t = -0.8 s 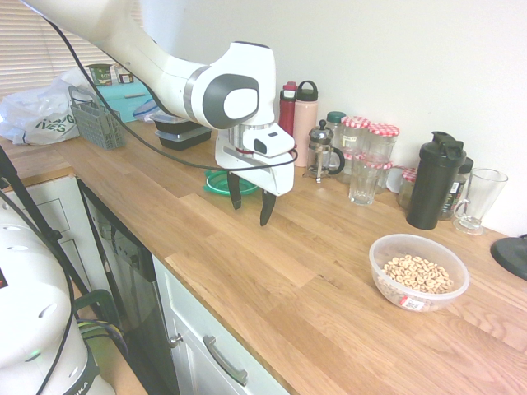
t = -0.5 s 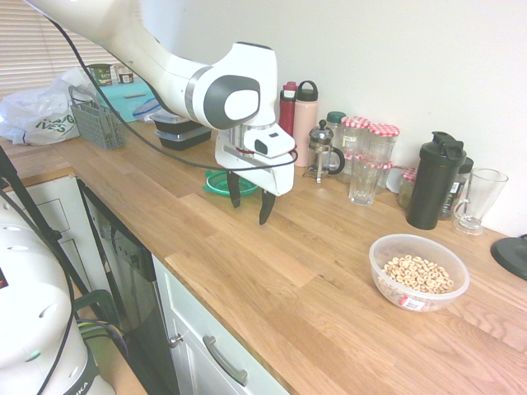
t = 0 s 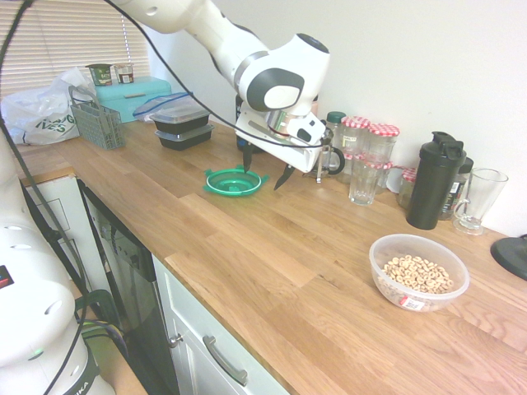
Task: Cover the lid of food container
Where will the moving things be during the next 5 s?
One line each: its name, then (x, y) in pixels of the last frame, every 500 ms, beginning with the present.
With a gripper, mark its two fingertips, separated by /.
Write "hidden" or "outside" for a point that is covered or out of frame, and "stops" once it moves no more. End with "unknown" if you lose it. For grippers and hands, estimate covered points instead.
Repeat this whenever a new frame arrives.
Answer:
green lid with white handle: (234, 183) (234, 183) (234, 183) (234, 183) (234, 183) (233, 182) (231, 182) (226, 181) (231, 176) (278, 163) (321, 155)
gripper: (276, 187)/(249, 171) (271, 187)/(250, 167) (263, 191)/(244, 171) (263, 194)/(244, 173) (257, 194)/(239, 173) (254, 196)/(236, 174) (251, 195)/(239, 181) (245, 192)/(240, 186) (245, 180)/(245, 180) (279, 134)/(279, 134) (335, 134)/(335, 134)

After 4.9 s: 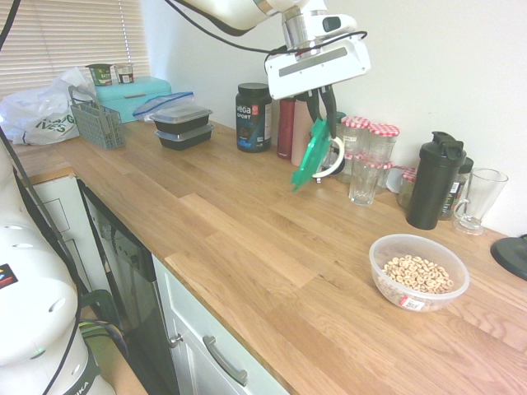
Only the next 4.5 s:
green lid with white handle: (313, 154) (370, 162) (420, 187) (464, 212) (441, 240) (437, 244) (433, 244) (419, 243) (407, 246) (404, 250)
clear plastic bowl of cereal: (418, 272) (418, 272) (418, 272) (418, 272) (418, 272) (416, 271) (414, 270) (407, 265) stops
gripper: (329, 134)/(329, 134) (379, 133)/(379, 133) (456, 146)/(456, 146) (447, 169)/(447, 169) (428, 196)/(428, 197) (425, 202)/(425, 203) (421, 206)/(421, 206) (400, 206)/(400, 208) (385, 210)/(377, 226) (377, 201)/(359, 224)

